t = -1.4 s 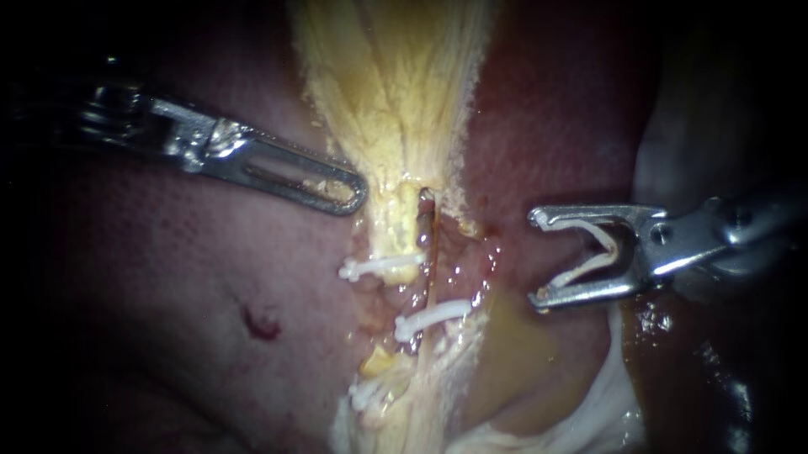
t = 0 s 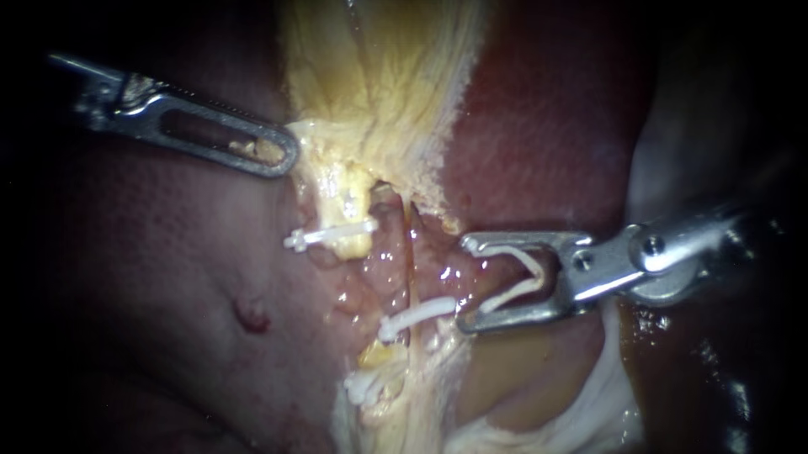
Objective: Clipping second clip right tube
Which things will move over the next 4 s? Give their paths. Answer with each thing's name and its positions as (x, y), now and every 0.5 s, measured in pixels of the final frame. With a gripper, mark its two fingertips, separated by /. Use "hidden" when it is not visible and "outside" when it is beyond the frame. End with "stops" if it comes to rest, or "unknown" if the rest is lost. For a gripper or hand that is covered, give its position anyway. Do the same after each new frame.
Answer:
white surgical clip: (509, 275) (479, 285) (450, 294) (420, 304) (415, 325) (412, 343) (427, 338) (424, 328) (423, 313)
right gripper: (462, 242)/(460, 324) (434, 255)/(433, 332) (407, 268)/(407, 339) (379, 281)/(380, 347) (370, 301)/(377, 370) (360, 322)/(375, 393) (375, 319)/(386, 383) (374, 330)/(379, 359) (371, 314)/(375, 332)

